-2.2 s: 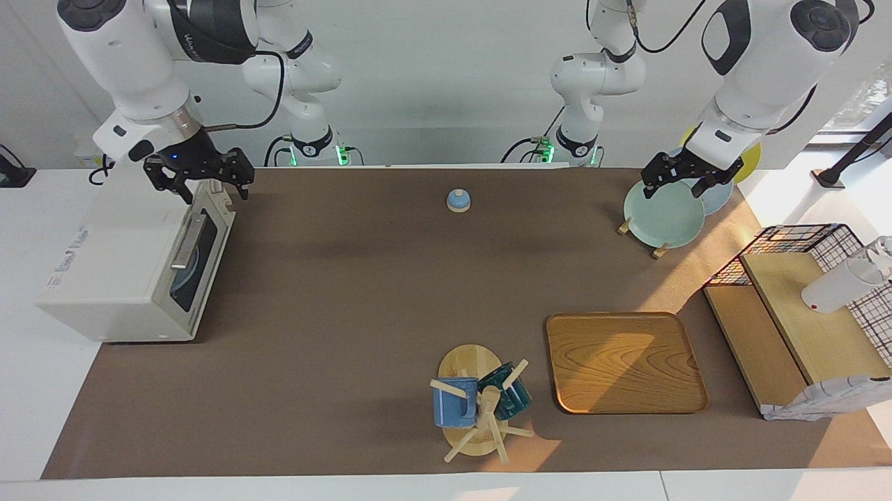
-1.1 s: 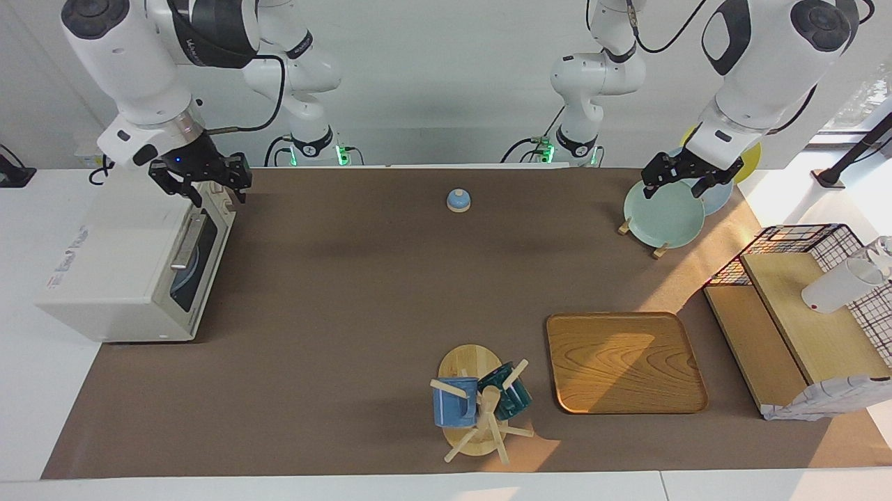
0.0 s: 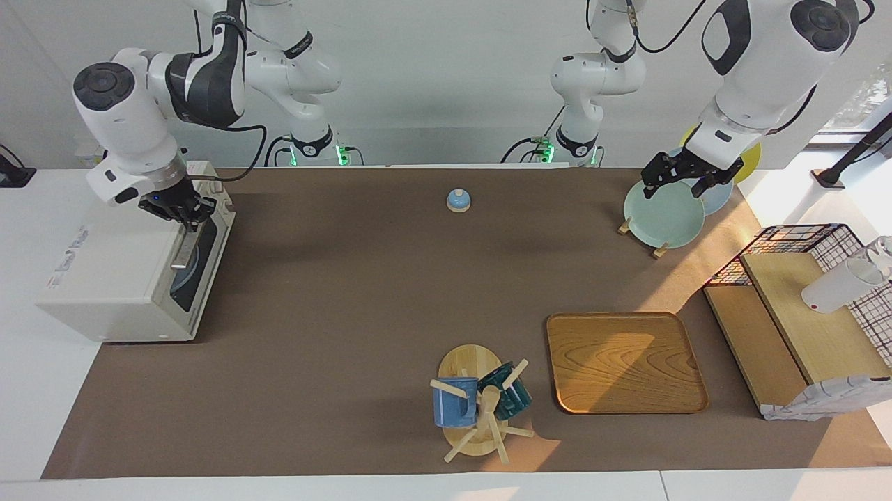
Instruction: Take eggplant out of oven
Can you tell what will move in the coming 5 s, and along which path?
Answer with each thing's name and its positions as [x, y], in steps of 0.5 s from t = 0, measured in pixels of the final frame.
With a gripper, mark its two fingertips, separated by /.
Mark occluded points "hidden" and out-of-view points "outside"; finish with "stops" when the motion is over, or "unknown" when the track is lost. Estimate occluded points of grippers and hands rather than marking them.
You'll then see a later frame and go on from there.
oven door with glass window: [199, 263] [199, 263] [199, 263] [225, 270] [240, 279] stops
light blue plate: [181, 266] [181, 266] [181, 266] [184, 265] [195, 266] [198, 266] [198, 266] [198, 266] [197, 267] [240, 268] [335, 266]
dark purple eggplant: hidden hidden hidden [167, 264] [177, 267] [180, 267] [180, 267] [180, 267] [190, 268] [233, 267] [320, 263]
robot's right gripper: [193, 229]/[193, 229] [193, 230]/[194, 230] [196, 231]/[197, 231] [261, 264]/[261, 264] [280, 283]/[280, 283] [289, 283]/[289, 283] [270, 269]/[295, 269] [232, 257]/[267, 256] [234, 262]/[253, 260] [254, 257]/[255, 257] [377, 248]/[378, 248]

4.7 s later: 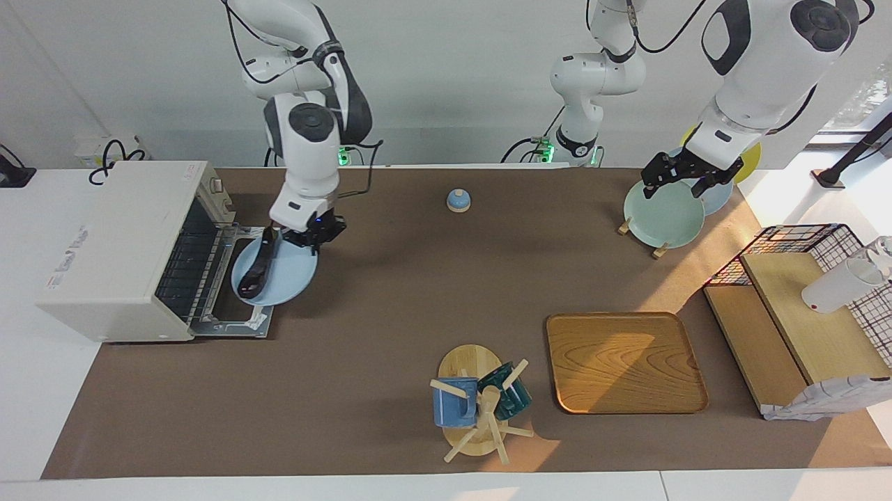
oven door with glass window: [243, 281] [243, 281] [243, 281] [243, 281] [243, 281] [243, 281] [243, 281] [241, 280] [228, 271] [209, 265] [200, 263]
light blue plate: [275, 269] [390, 264] [450, 276] [463, 276] stops
dark purple eggplant: [259, 266] [375, 261] [435, 271] [450, 272] [465, 279] stops
robot's left gripper: [650, 194]/[695, 192] [650, 194]/[695, 192] [650, 194]/[695, 192] [650, 194]/[695, 192] [650, 194]/[695, 192] [649, 194]/[694, 192] [612, 202]/[658, 205] [510, 240]/[551, 249] [461, 258]/[497, 270] [450, 266]/[485, 278] [449, 270]/[482, 282]
robot's right gripper: [314, 253]/[315, 253] [428, 254]/[429, 254] [487, 267]/[488, 267] [493, 271]/[508, 270] [401, 268]/[401, 268] [316, 276]/[317, 276] [287, 281]/[288, 281] [282, 280]/[283, 280] [244, 249]/[244, 249] [207, 233]/[207, 233] [200, 199]/[205, 199]

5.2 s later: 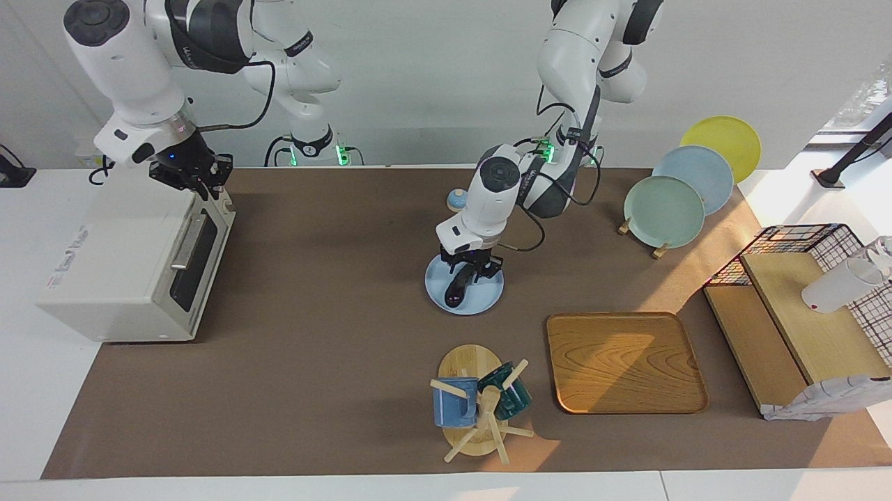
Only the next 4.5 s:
dark purple eggplant: [464, 280] [465, 284] [518, 298] [587, 323] [624, 349] [626, 362] stops
robot's left gripper: [454, 274]/[476, 282] [462, 279]/[472, 282] [498, 285]/[510, 287] [586, 312]/[598, 312] [617, 348]/[629, 347] [612, 352]/[630, 351] [628, 328]/[668, 325] [657, 245]/[701, 242] [648, 208]/[691, 206] [651, 198]/[695, 196]
robot's right gripper: [206, 198]/[215, 197] [194, 206]/[231, 202] [185, 208]/[236, 203] stops

